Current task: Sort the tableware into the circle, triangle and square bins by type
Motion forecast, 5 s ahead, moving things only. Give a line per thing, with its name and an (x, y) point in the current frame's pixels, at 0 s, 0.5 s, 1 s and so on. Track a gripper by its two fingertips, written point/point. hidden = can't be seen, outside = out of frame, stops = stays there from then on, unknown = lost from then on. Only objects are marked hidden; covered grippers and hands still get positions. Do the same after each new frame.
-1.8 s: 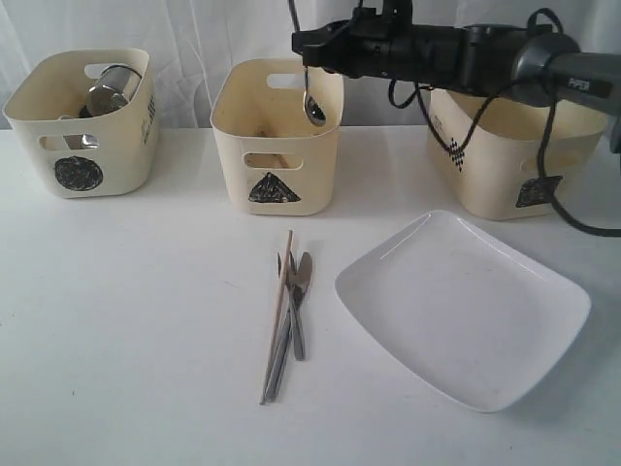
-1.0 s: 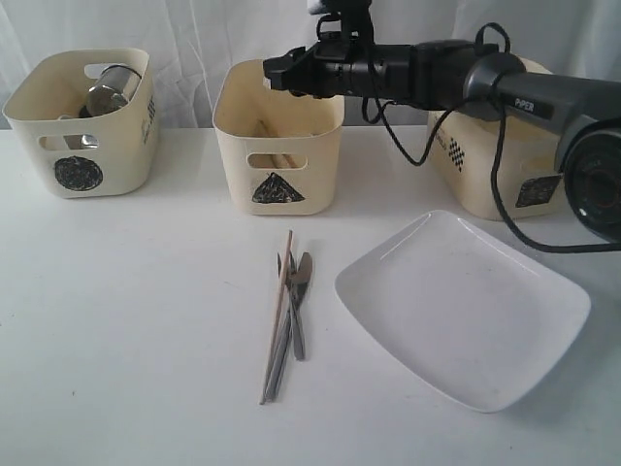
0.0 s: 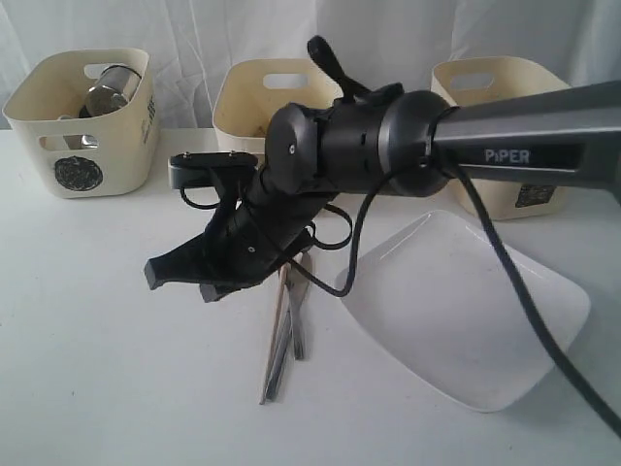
wooden chopstick: (277, 317) (277, 317) (277, 317) (277, 317) (277, 317) (290, 302) (304, 250) (319, 130) (332, 39) (302, 38) (278, 41)
metal table knife: (289, 322) (289, 322) (289, 322) (289, 322) (289, 322) (310, 319) stops
cream bin with triangle mark: (278, 136) (278, 136) (278, 136) (278, 136) (278, 136) (278, 136) (278, 136) (278, 136) (278, 136) (265, 134) (254, 132)
robot's right gripper: (210, 294)/(210, 294) (197, 288)/(225, 282) (273, 274)/(294, 269) (261, 265)/(289, 258) (269, 292)/(295, 284) (279, 283)/(285, 282) (287, 237)/(294, 236) (294, 136)/(298, 139) (321, 1)/(325, 3) (299, 13)/(303, 12) (257, 11)/(261, 8)

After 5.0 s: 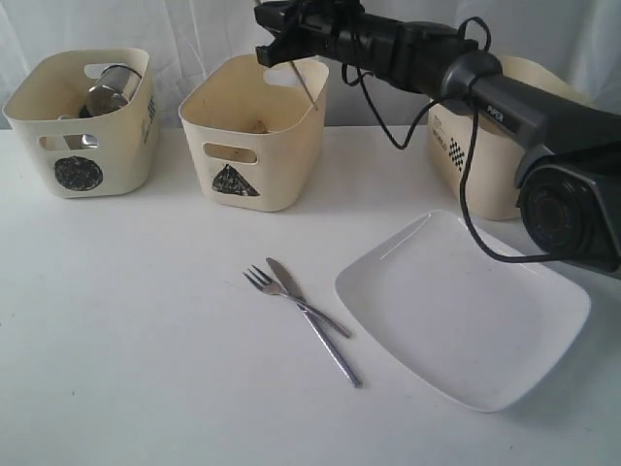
wooden chopstick: (278, 41) (266, 31) (263, 47) hidden hidden hidden hidden hidden hidden hidden hidden
robot's right gripper: (257, 11)/(261, 8) outside (238, 11)/(243, 8) (249, 24)/(266, 23) (342, 90)/(342, 90) (439, 109)/(439, 109) (316, 251)/(316, 251) (280, 309)/(297, 294) (289, 318)/(307, 300) (294, 308)/(309, 293) (297, 317)/(312, 302)

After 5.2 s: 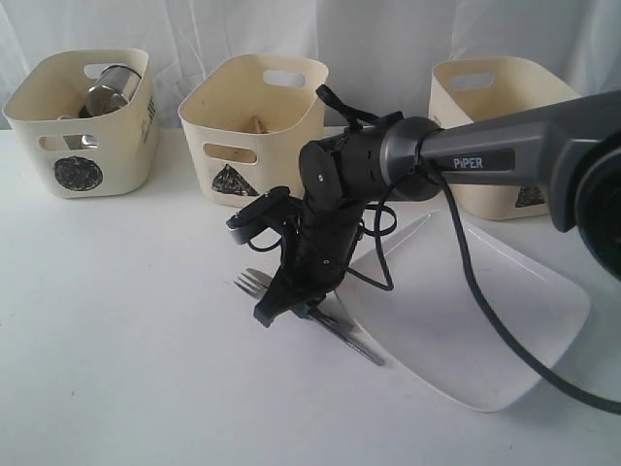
metal fork: (292, 304) (283, 282) (296, 214) (310, 145) (312, 83) (280, 47) (276, 15) (273, 49) hidden hidden hidden
metal table knife: (313, 316) (304, 295) (315, 227) (327, 159) (327, 98) (289, 64) (277, 32) (277, 64) hidden hidden hidden
robot's right gripper: (301, 313)/(308, 306) (290, 290)/(298, 284) (306, 197)/(314, 193) (338, 131)/(346, 127) (324, 95)/(332, 91) (277, 59)/(285, 58) (273, 20)/(281, 22) (268, 59)/(281, 60) (299, 31)/(300, 31) outside outside

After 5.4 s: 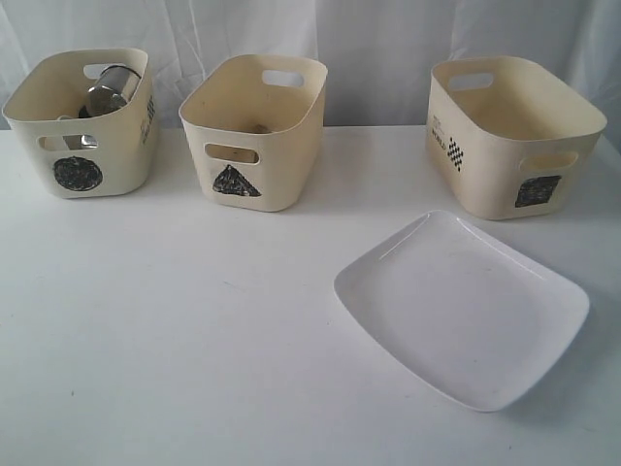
white square plate: (463, 309) (463, 309) (463, 309) (438, 310) (410, 319) (406, 323) (389, 326) (382, 332) (404, 140) (519, 0) (563, 41)
robot's right gripper: outside (537, 343)/(544, 346) (548, 263)/(586, 279) (526, 300)/(547, 309) (500, 306)/(504, 309) (498, 305)/(503, 309) (477, 301)/(486, 306) (472, 311)/(474, 313) (505, 95)/(507, 97) outside outside

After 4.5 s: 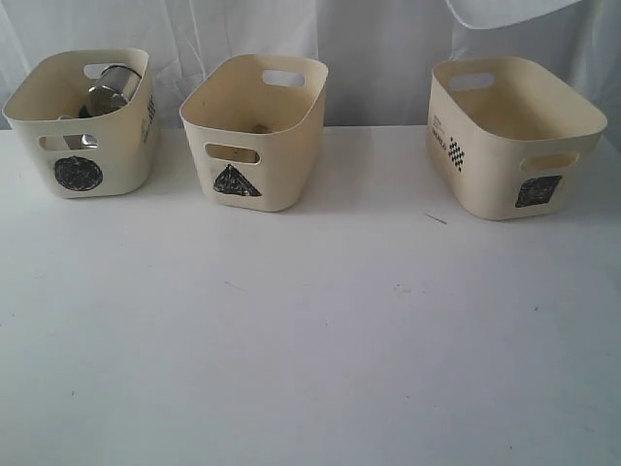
white square plate: (519, 0) (563, 41) (537, 105) stops
robot's right gripper: outside outside (619, 51)/outside outside outside outside outside outside stops

